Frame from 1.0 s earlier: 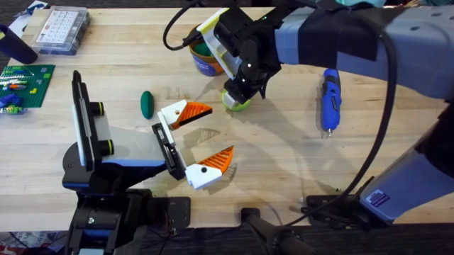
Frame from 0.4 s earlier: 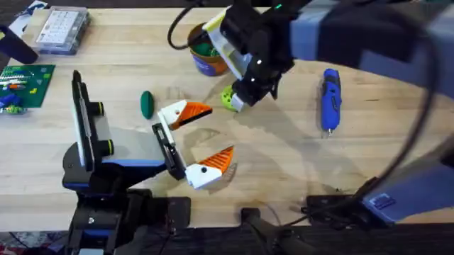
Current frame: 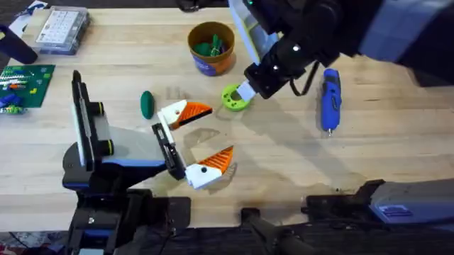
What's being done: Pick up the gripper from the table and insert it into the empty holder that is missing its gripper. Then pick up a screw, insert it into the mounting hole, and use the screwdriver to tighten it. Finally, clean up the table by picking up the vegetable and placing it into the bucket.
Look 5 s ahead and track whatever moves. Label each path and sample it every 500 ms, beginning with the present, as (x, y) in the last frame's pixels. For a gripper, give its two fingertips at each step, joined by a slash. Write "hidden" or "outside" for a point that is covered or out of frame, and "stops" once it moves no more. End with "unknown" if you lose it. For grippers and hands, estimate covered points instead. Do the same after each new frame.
lime green ring with holes: (236, 98) (236, 98) (236, 98) (236, 98) (236, 98) (236, 98) (234, 96) (233, 86) (235, 89) stops
robot's right gripper: (249, 92)/(259, 84) (245, 86)/(255, 79) (242, 89)/(251, 82) (240, 94)/(249, 88) (238, 92)/(247, 86) (238, 90)/(245, 85) (240, 90)/(245, 87) (242, 88)/(242, 88) (244, 90)/(244, 90) (244, 76)/(244, 76) (228, 72)/(228, 72)

